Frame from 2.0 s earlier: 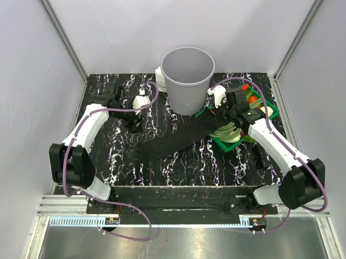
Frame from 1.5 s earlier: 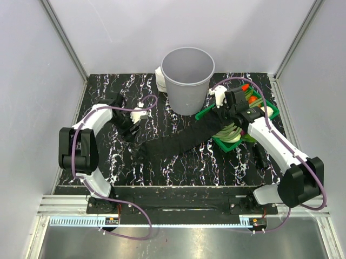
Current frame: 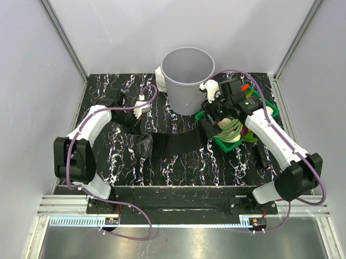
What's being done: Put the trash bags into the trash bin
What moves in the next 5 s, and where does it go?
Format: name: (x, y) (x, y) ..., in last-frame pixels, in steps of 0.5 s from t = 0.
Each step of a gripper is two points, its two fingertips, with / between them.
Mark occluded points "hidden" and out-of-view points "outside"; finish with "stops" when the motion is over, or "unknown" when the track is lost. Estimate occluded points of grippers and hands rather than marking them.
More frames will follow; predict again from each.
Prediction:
unrolled black trash bag: (178, 141) (183, 139) (186, 138) (187, 136) (188, 134) (189, 133) (189, 134) (189, 134) (188, 135) (190, 135) (191, 135)
robot's left gripper: (142, 135)/(142, 135) (150, 131)/(150, 131) (155, 130)/(155, 130) (155, 129)/(157, 133) (152, 128)/(154, 137) (157, 124)/(158, 133) (163, 129)/(163, 134) (162, 136)/(162, 136) (160, 137)/(160, 137) (159, 128)/(159, 128) (162, 128)/(162, 128)
robot's right gripper: (206, 119)/(212, 114) (172, 139)/(178, 128) (159, 135)/(164, 127) (162, 131)/(162, 131) (171, 125)/(171, 125) (169, 125)/(169, 125) (168, 125)/(168, 125) (170, 128)/(170, 128) (174, 132)/(174, 131) (175, 130)/(177, 125) (162, 125)/(166, 121)

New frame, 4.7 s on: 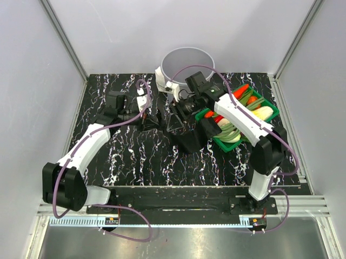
robot's left gripper: (161, 126)/(161, 126) (163, 129)/(163, 129) (161, 129)/(161, 129) (158, 124)/(158, 124) (159, 126)/(159, 126) (159, 128)/(159, 128) (160, 128)/(160, 128) (161, 130)/(161, 130) (159, 133)/(159, 133) (154, 140)/(154, 140) (155, 137)/(155, 138)
robot's right gripper: (168, 130)/(171, 125) (161, 124)/(165, 121) (165, 122)/(165, 122) (178, 116)/(178, 116) (184, 115)/(186, 114) (170, 114)/(178, 106) (165, 126)/(173, 118) (167, 126)/(176, 118) (170, 121)/(180, 112) (170, 112)/(182, 102) (177, 107)/(181, 103)

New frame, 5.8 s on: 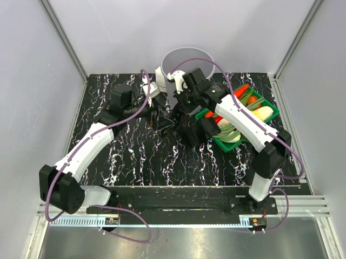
unrolled black trash bag: (192, 128) (191, 127) (189, 124) (189, 122) (188, 116) (186, 113) (185, 114) (183, 114) (183, 114) (183, 115) (183, 105)
robot's left gripper: (166, 109)/(174, 122) (175, 114)/(175, 114) (173, 108)/(173, 108) (172, 108)/(172, 108) (167, 104)/(167, 104) (155, 97)/(155, 97) (146, 96)/(148, 96) (151, 92)/(161, 103) (173, 104)/(178, 119) (176, 113)/(176, 113) (159, 98)/(159, 98)
robot's right gripper: (181, 109)/(181, 109) (180, 111)/(181, 109) (179, 114)/(187, 108) (184, 112)/(184, 112) (193, 110)/(193, 110) (201, 105)/(201, 105) (206, 101)/(206, 101) (207, 108)/(207, 108) (204, 110)/(204, 110) (206, 110)/(206, 110) (217, 110)/(217, 110)

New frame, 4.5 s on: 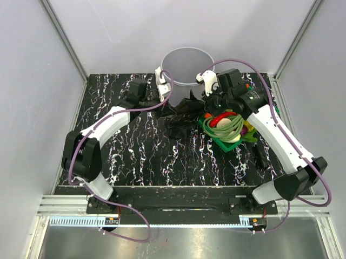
unrolled black trash bag: (183, 115) (183, 105) (180, 100) (180, 99) (182, 108) (185, 122) (184, 121) (183, 129) (181, 133) (184, 134) (183, 137)
robot's left gripper: (176, 113)/(176, 113) (159, 98)/(159, 98) (145, 90)/(145, 90) (134, 88)/(134, 88) (125, 88)/(125, 88) (139, 96)/(143, 99) (134, 113)/(134, 113) (129, 124)/(137, 129) (136, 114)/(143, 130) (134, 120)/(140, 137) (134, 137)/(136, 154)
robot's right gripper: (206, 110)/(206, 110) (217, 110)/(217, 110) (224, 108)/(224, 108) (228, 107)/(228, 107) (232, 114)/(232, 114) (221, 123)/(221, 123) (227, 116)/(227, 116) (221, 118)/(221, 118) (219, 116)/(219, 116) (219, 114)/(219, 114) (217, 112)/(217, 112)

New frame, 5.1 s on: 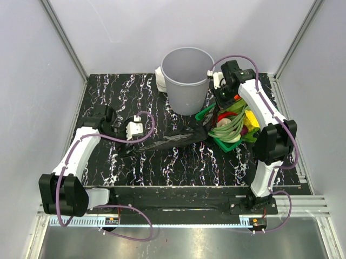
unrolled black trash bag: (182, 137) (183, 133) (187, 127) (189, 125) (190, 128) (193, 130) (195, 132) stops
robot's left gripper: (135, 137)/(136, 155) (137, 129)/(136, 148) (131, 132)/(131, 152) (135, 132)/(137, 152) (171, 124)/(173, 143) (189, 127)/(191, 146) (191, 133)/(193, 151) (195, 136)/(197, 154) (195, 141)/(196, 151) (193, 140)/(193, 140) (195, 136)/(197, 148)
robot's right gripper: (218, 112)/(218, 112) (220, 112)/(220, 112) (227, 111)/(227, 111) (226, 112)/(226, 112) (222, 113)/(222, 113) stops

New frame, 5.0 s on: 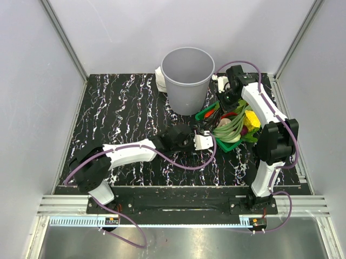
unrolled black trash bag: (195, 134) (196, 134) (196, 134) (195, 135) (195, 135) (189, 137) (183, 132) (175, 110) (171, 99) stops
robot's left gripper: (195, 136)/(197, 148) (198, 139)/(200, 152) (200, 140)/(200, 140) (204, 135)/(207, 150) (202, 138)/(203, 147) (201, 139)/(201, 139) (190, 115)/(190, 115) (178, 92)/(178, 92) (179, 75)/(179, 75) (176, 79)/(176, 79) (177, 79)/(177, 79)
robot's right gripper: (221, 115)/(221, 115) (221, 115)/(221, 115) (221, 116)/(221, 116) (221, 117)/(221, 117) (222, 117)/(222, 117) (222, 118)/(222, 118) (218, 117)/(218, 117) (206, 111)/(211, 107) (192, 122)/(195, 114) (194, 115)/(198, 105) (178, 138)/(180, 129)

